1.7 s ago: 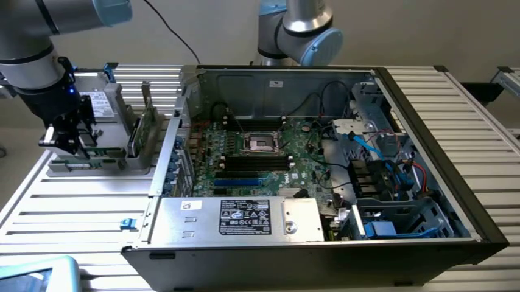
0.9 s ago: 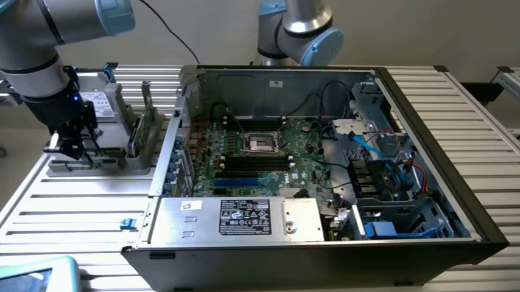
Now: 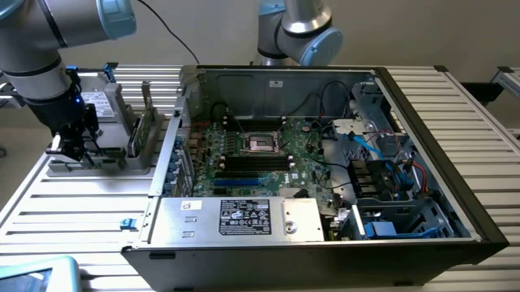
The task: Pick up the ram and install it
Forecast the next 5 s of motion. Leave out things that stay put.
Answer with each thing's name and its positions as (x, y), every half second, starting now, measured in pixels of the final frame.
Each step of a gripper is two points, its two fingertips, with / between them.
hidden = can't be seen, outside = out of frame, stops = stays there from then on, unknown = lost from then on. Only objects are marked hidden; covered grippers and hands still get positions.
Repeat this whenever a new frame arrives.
green RAM stick: (84, 164) (84, 164) (84, 164) (84, 164) (84, 164) (83, 161) (81, 158) (79, 155) (78, 152) (73, 144) (68, 135)
gripper: (95, 152)/(88, 164) (95, 153)/(88, 165) (96, 154)/(89, 166) (96, 154)/(90, 167) (95, 157)/(92, 164) (94, 160)/(93, 161) (94, 160)/(93, 161) (91, 155)/(90, 156) (86, 148)/(85, 149) (81, 140)/(80, 141) (76, 132)/(75, 133)

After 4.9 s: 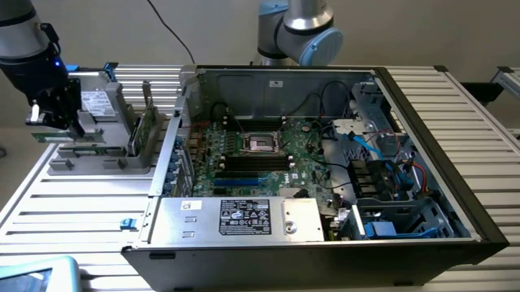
green RAM stick: (68, 137) (66, 128) (64, 120) (62, 111) (67, 104) (75, 98) (83, 90) (93, 84) (105, 83) (117, 83) (130, 82)
gripper: (77, 134)/(76, 135) (71, 125)/(71, 126) (68, 116)/(67, 117) (70, 106)/(70, 107) (79, 100)/(79, 101) (88, 93)/(87, 94) (95, 84)/(94, 85) (106, 79)/(105, 80) (119, 77)/(119, 78) (132, 77)/(131, 78) (144, 77)/(143, 78)

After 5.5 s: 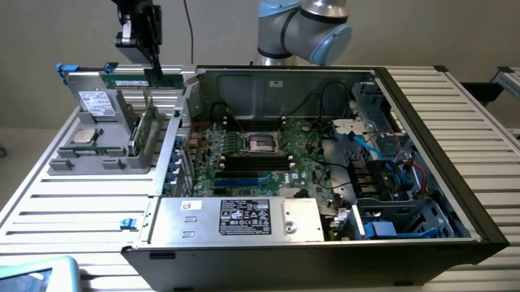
green RAM stick: (142, 81) (156, 81) (169, 81) (183, 81) (196, 81) (209, 81) (222, 82) (235, 82) (244, 82) (250, 85) (254, 88)
gripper: (156, 77)/(156, 78) (169, 77)/(168, 78) (183, 77)/(182, 78) (197, 77)/(196, 78) (211, 77)/(210, 78) (225, 77)/(224, 78) (238, 78)/(238, 79) (249, 77)/(249, 78) (258, 78)/(258, 79) (263, 80)/(263, 81) (265, 83)/(265, 84)

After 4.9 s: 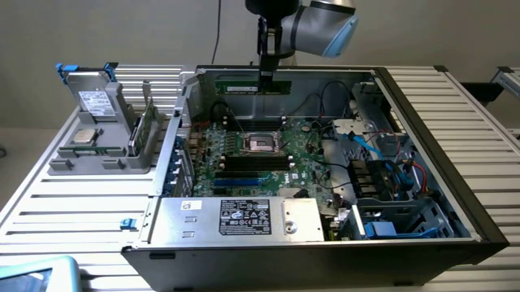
green RAM stick: (253, 88) (254, 89) (254, 90) (254, 90) (254, 91) (254, 92) (254, 94) (254, 97) (254, 101) stops
gripper: (265, 83)/(265, 84) (265, 85)/(265, 86) (266, 86)/(266, 87) (266, 86)/(266, 87) (266, 87)/(266, 87) (266, 87)/(266, 88) (266, 89)/(266, 90) (266, 93)/(266, 94) (266, 97)/(266, 98) stops

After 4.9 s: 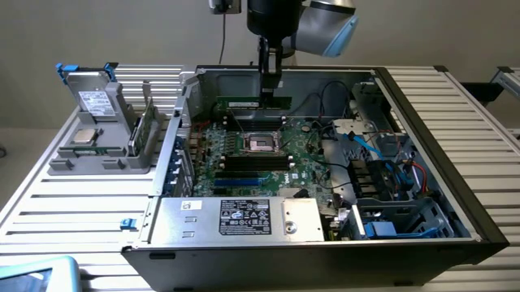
green RAM stick: (254, 103) (254, 105) (253, 108) (253, 111) (254, 113) (254, 116) (255, 120) (255, 123) (255, 127) (255, 130) (255, 133)
gripper: (266, 99)/(266, 100) (266, 101)/(266, 102) (265, 104)/(265, 105) (265, 107)/(265, 108) (265, 109)/(265, 110) (265, 113)/(265, 114) (266, 116)/(266, 117) (266, 119)/(266, 120) (266, 123)/(266, 124) (266, 127)/(266, 128) (265, 130)/(265, 131)

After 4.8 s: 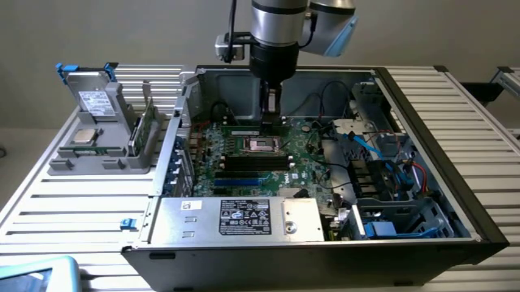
green RAM stick: (255, 131) (256, 134) (256, 137) (257, 138) (257, 141) (257, 144) (257, 146) (257, 149) stops
gripper: (265, 129)/(266, 130) (265, 132)/(265, 133) (266, 133)/(266, 134) (267, 134)/(267, 135) (267, 137)/(267, 138) (267, 140)/(268, 141) (267, 143)/(267, 144) (267, 145)/(267, 146) stops

